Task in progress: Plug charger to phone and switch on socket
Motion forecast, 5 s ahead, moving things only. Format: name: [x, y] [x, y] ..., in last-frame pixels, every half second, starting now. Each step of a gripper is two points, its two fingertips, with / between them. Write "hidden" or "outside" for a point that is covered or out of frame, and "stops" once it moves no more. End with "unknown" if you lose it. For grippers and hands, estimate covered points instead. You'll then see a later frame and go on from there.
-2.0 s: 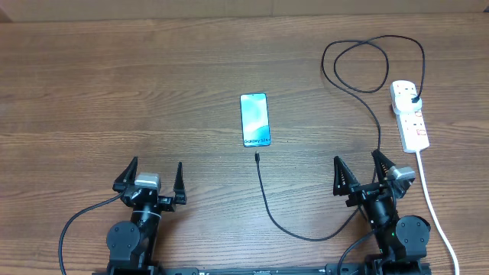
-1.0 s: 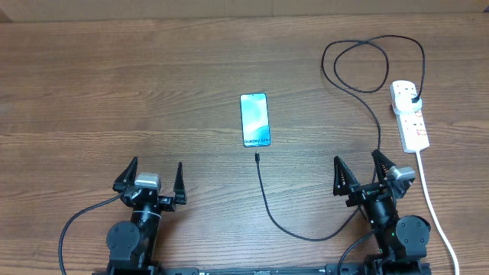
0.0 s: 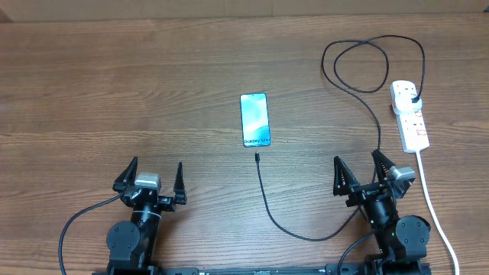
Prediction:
robot's left gripper: [138, 159]/[180, 164] [139, 159]/[180, 164] [137, 159]/[179, 163] [143, 157]/[186, 166] [151, 133]/[193, 147] [200, 95]/[236, 104] [231, 116]/[262, 112] [244, 126]/[244, 126] [240, 121]/[248, 120] [235, 123]/[268, 122] [234, 128]/[267, 128]

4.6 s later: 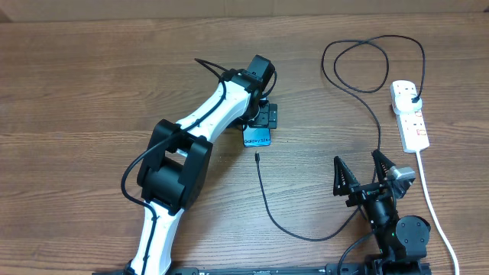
Galaxy smartphone with blue screen: [255, 120] [255, 120] [255, 120] [255, 120] [255, 120] [254, 121] [250, 124] [249, 126] [245, 137] stops
robot's left gripper: [236, 124]/[268, 124] [234, 127]/[267, 127] [236, 124]/[269, 120] [237, 123]/[270, 119] [239, 121]/[272, 117] [237, 127]/[268, 125] [231, 136]/[264, 135] [238, 122]/[263, 123] [229, 137]/[262, 137] [229, 142]/[263, 141] [229, 143]/[263, 143]

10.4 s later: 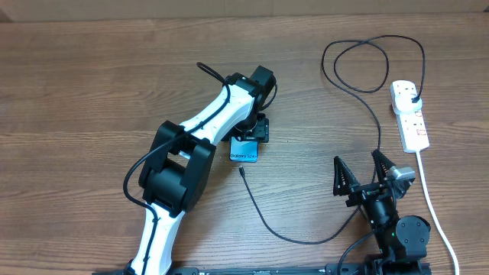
robot's right gripper: [339, 158]/[374, 152] [339, 158]/[374, 152] [339, 158]/[374, 152] [338, 158]/[373, 151] [340, 160]/[374, 147] [334, 112]/[369, 111] [300, 117]/[318, 121] [258, 143]/[276, 145] [241, 140]/[260, 141] [241, 144]/[255, 144] [247, 147]/[253, 147]

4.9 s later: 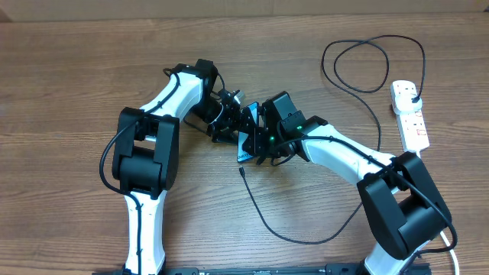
Galaxy smartphone with blue screen: [248, 132] [248, 132] [250, 129] [246, 110] [241, 108] [237, 96] [232, 83] [232, 77] [235, 72] [235, 69] [234, 68]
robot's left gripper: [241, 142]/[260, 134] [239, 142]/[263, 132] [244, 137]/[262, 126] [257, 119]/[261, 110] [251, 105]/[252, 97] [249, 90]/[249, 82] [245, 82]/[245, 74] [242, 77]/[242, 69] [241, 73]/[241, 68] [241, 69]/[241, 64] [241, 66]/[241, 62]
robot's right gripper: [246, 146]/[255, 147] [250, 147]/[251, 147] [254, 142]/[254, 142] [249, 128]/[249, 128] [245, 126]/[245, 126] [239, 109]/[239, 109] [237, 102]/[238, 102] [237, 96]/[237, 96] [240, 92]/[240, 92] stops

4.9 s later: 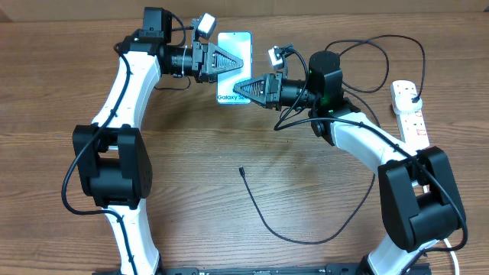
Galaxy smartphone with blue screen: [235, 68] [234, 68] [235, 66] [234, 85] [234, 112] [235, 132] [233, 139] [233, 142] stops
robot's left gripper: [241, 66]/[241, 62] [242, 67]/[243, 62] [243, 63]/[243, 63] [243, 82]/[243, 82] [233, 116]/[234, 116] [237, 129]/[238, 129] [232, 138]/[236, 138] [231, 139]/[236, 139] [231, 141]/[237, 141] stops
robot's right gripper: [237, 89]/[237, 89] [237, 89]/[237, 89] [236, 88]/[237, 89] [242, 93]/[249, 102] [267, 121]/[290, 136] [273, 124]/[301, 137] stops

